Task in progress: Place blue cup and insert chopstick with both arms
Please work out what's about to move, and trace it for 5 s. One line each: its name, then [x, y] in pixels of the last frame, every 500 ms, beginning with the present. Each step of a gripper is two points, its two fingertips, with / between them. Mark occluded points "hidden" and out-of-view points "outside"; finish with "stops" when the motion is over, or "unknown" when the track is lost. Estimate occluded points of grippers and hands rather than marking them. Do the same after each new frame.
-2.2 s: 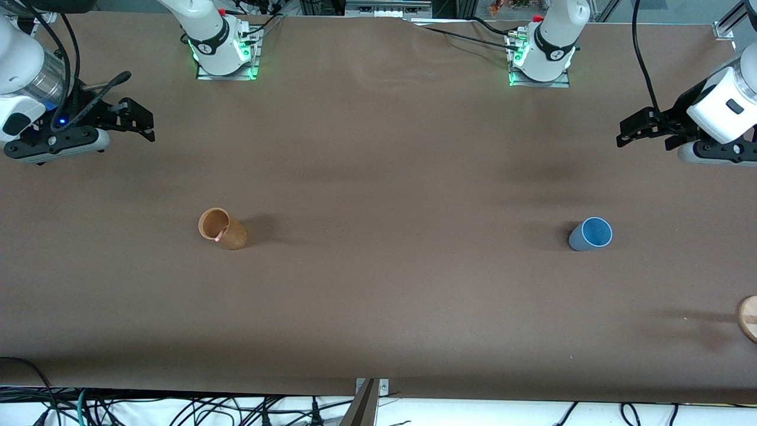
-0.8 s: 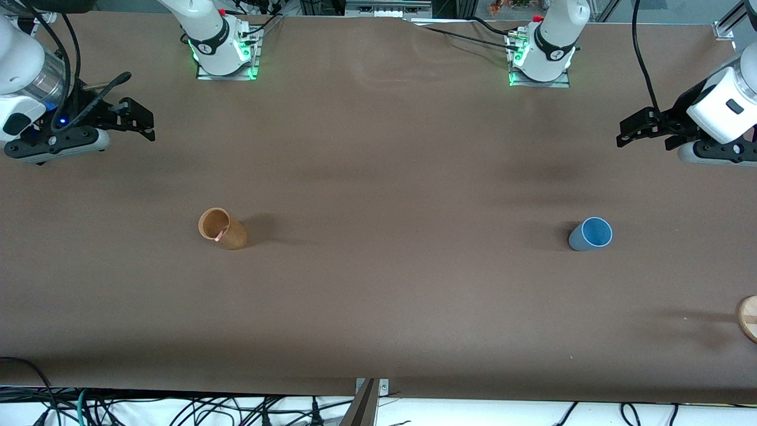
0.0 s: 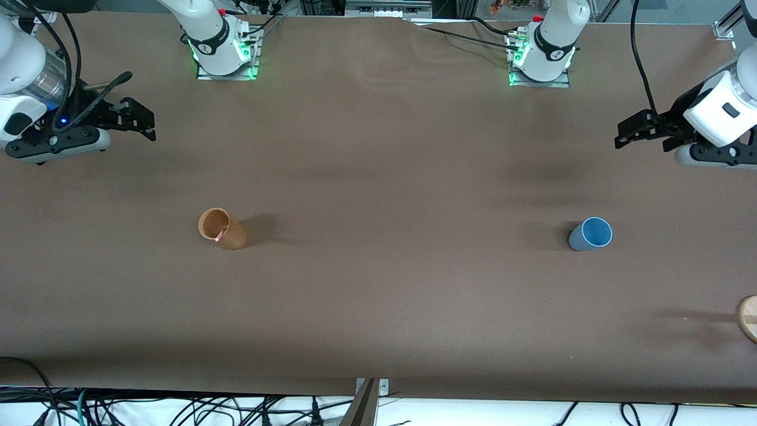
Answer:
blue cup: [590, 234] [590, 234] [590, 234] [590, 234] [590, 234] [590, 234] [590, 234] [588, 233] [583, 232] [431, 196] [405, 198]
robot's left gripper: [617, 144]/[662, 147] [601, 174]/[642, 176] [573, 211]/[610, 212] [562, 221]/[597, 222] [560, 230]/[593, 231] [556, 233]/[589, 234] [557, 232]/[579, 233] [572, 234]/[574, 234] [536, 229]/[538, 229] [422, 200]/[424, 200] [384, 203]/[386, 202]
robot's right gripper: [106, 147]/[152, 138] [106, 147]/[152, 138] [111, 147]/[157, 138] [133, 158]/[174, 147] [143, 175]/[183, 165] [159, 199]/[199, 187] [193, 224]/[227, 212] [204, 231]/[229, 222] [204, 237]/[226, 229] [213, 239]/[229, 232] [218, 240]/[221, 238]

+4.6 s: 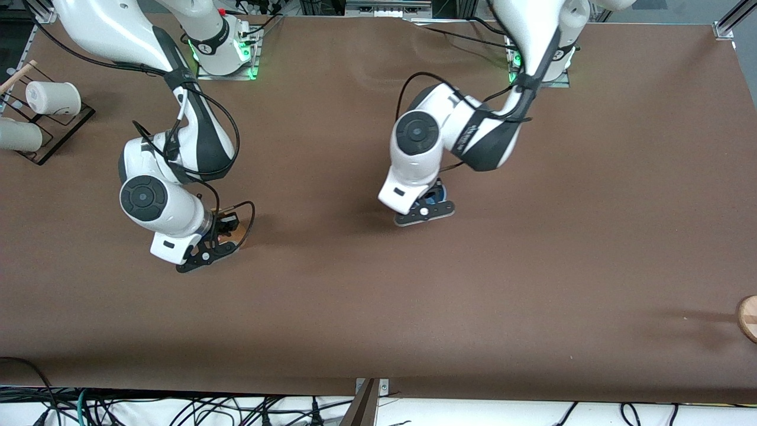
blue cup: [431, 196] [401, 198] hidden [392, 208] stops
robot's left gripper: [413, 201]/[415, 200] [382, 205]/[384, 204] [378, 213]/[380, 212] [364, 217]/[386, 209] [388, 210]/[425, 203] [528, 218]/[571, 219] [662, 171]/[709, 174] [652, 136]/[697, 137] [628, 134]/[672, 135] [619, 133]/[663, 135] [620, 134]/[664, 135]
robot's right gripper: [214, 238]/[228, 233] [218, 240]/[221, 239] [210, 240]/[214, 238] [203, 222]/[206, 220] [228, 209]/[231, 207] [295, 197]/[298, 196] [364, 199]/[368, 197] [384, 199]/[387, 197] [387, 205]/[390, 203] [379, 212]/[395, 206] [326, 207]/[365, 196]

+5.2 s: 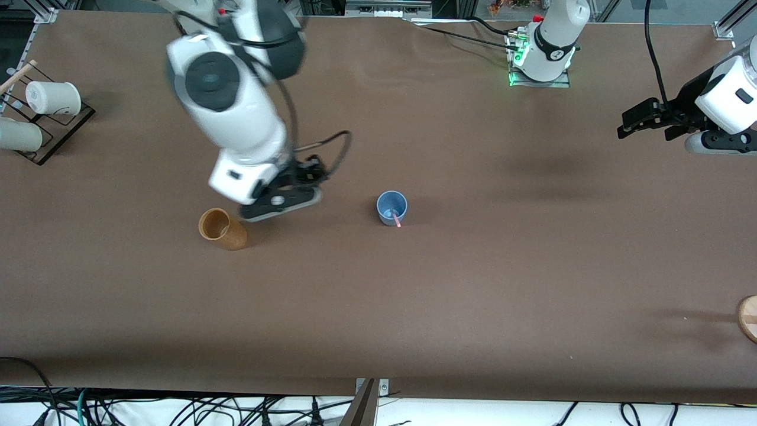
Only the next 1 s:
robot's right gripper: [272, 200]/[313, 188] [157, 162]/[200, 146] [129, 153]/[173, 138]

